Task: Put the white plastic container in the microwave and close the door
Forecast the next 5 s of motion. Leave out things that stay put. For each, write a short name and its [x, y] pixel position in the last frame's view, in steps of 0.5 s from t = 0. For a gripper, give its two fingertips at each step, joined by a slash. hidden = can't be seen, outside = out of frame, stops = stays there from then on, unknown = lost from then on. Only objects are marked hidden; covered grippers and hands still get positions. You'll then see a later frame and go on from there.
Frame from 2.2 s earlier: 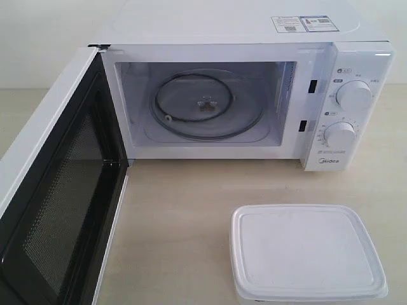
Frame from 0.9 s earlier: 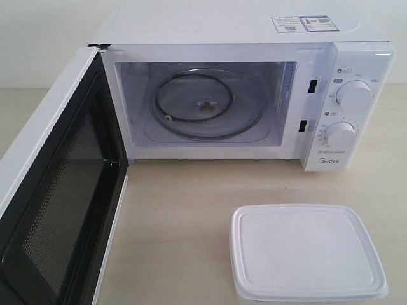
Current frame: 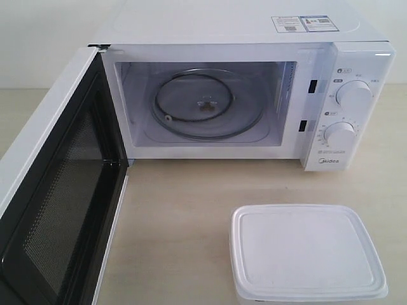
robot's right gripper: outside outside outside outside [382, 127]/[382, 127] [365, 198]/[365, 198] [349, 288]/[349, 289] outside [345, 284]/outside [344, 286]/outside [346, 278]/outside

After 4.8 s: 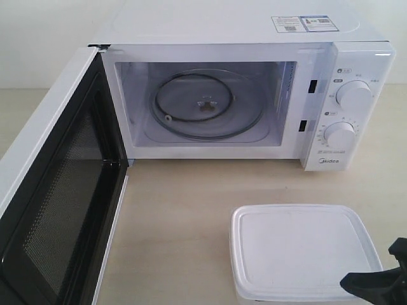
white plastic container: [307, 255] [307, 255] [307, 247] [307, 247] [307, 247] [307, 247] [307, 247] [305, 246] [298, 241] [297, 241] [288, 240]
robot's right gripper: [345, 280]/outside [349, 286]/outside [370, 222]/[384, 254] [329, 263]/[351, 294] [307, 269]/[329, 301] [321, 272]/outside [330, 263]/[345, 299] [326, 250]/[341, 286] [321, 245]/[335, 281] [318, 254]/[333, 290] [322, 258]/[326, 268]

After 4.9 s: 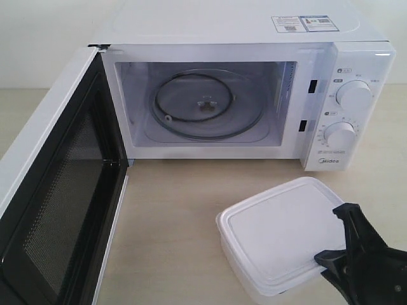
white plastic container: [290, 240] [280, 240] [260, 229] [238, 213] [227, 184] [222, 169] [203, 152] [194, 123] [197, 104] [208, 91] [206, 98]
robot's right gripper: [322, 258]/[326, 268] [316, 258]/[320, 267] [299, 251]/[303, 260] [277, 229]/[279, 236] [253, 188]/[255, 195] [258, 184]/[260, 191] [229, 163]/[230, 169] [215, 129]/[216, 135] [208, 117]/[209, 123] [219, 98]/[220, 103] [215, 109]/[216, 115]

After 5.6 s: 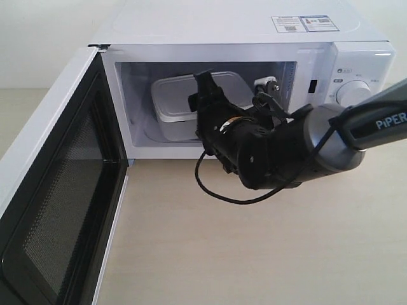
white plastic container: [203, 105] [203, 105] [203, 105] [202, 100] [198, 95] stops
robot's right gripper: [193, 95]/[204, 125] [203, 164]/[203, 164] [198, 133]/[198, 133] [187, 124]/[187, 124] [184, 119]/[184, 119] [175, 154]/[175, 154] [200, 225]/[200, 225] [246, 290]/[246, 290] [244, 283]/[244, 283] [314, 131]/[314, 131] outside

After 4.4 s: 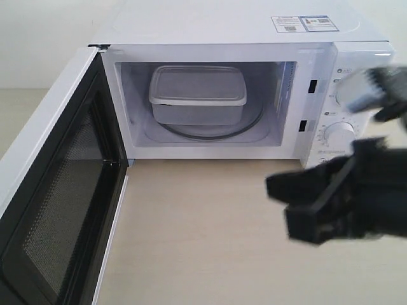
robot's right gripper: [268, 188]/[268, 188] outside outside outside outside outside outside stops

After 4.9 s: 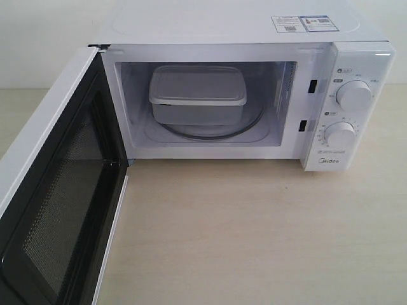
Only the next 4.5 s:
microwave door: [60, 198] [60, 198] [81, 204] [169, 184] [212, 146] [214, 124] [212, 115] stops
robot's left gripper: outside outside [26, 162]/[28, 164] [127, 138]/[130, 140] [162, 109]/[164, 110] [142, 75]/[144, 76] [55, 21]/[57, 23] outside stops

